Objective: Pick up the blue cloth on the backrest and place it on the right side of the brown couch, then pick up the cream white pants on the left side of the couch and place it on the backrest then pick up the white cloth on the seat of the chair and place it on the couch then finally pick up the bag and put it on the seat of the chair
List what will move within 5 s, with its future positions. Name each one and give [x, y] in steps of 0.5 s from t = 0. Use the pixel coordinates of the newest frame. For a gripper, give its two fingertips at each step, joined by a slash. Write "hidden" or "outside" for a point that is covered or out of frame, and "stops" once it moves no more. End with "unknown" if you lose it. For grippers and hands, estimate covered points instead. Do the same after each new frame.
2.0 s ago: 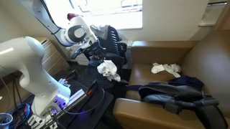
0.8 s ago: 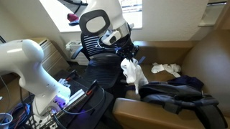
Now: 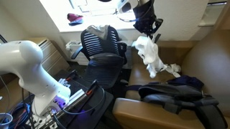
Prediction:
white cloth: [150, 54] [158, 50] [160, 31] [163, 31] [160, 49] [156, 66] [154, 79] stops
gripper: [150, 39]/[151, 39] [152, 32]/[153, 32] [165, 1]/[166, 1] [169, 0]/[170, 1] outside [173, 3]/[186, 8] [155, 41]/[170, 47] [152, 52]/[166, 58] [149, 85]/[159, 96] [167, 89]/[176, 105] [182, 111]/outside

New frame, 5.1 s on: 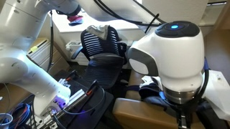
black and grey backpack: [179, 99] [179, 99] [179, 99] [179, 99] [179, 99] [179, 99] [180, 98] [185, 87] [185, 79] [182, 68] [163, 46]
gripper: [182, 111]/outside [185, 108]/outside [187, 105]/[189, 128] [182, 94]/[184, 114] [177, 98]/[179, 116] [178, 102]/[179, 115] [178, 108]/[178, 112] [201, 87]/[203, 91] [198, 65]/[202, 68] [197, 49]/[201, 50] [169, 1]/outside

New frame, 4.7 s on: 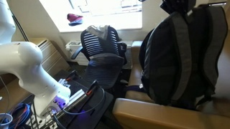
black and grey backpack: [181, 57] [147, 35] [134, 32] [119, 28] [95, 20] [85, 20] [79, 20] [75, 25] [90, 35] [99, 42] [93, 45]
gripper: [188, 20]/[192, 20] outside [138, 6]/[140, 5] outside outside outside outside outside [85, 10]/[87, 10] [94, 20]/[96, 19] [85, 23]/[86, 22]

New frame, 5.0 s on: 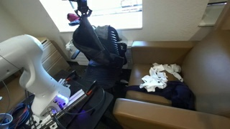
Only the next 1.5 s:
black and grey backpack: [93, 45] [88, 45] [104, 44] [101, 62]
gripper: [85, 23]/[86, 22] [85, 22]/[87, 22] [98, 18]/[100, 17] [98, 17]/[101, 15]

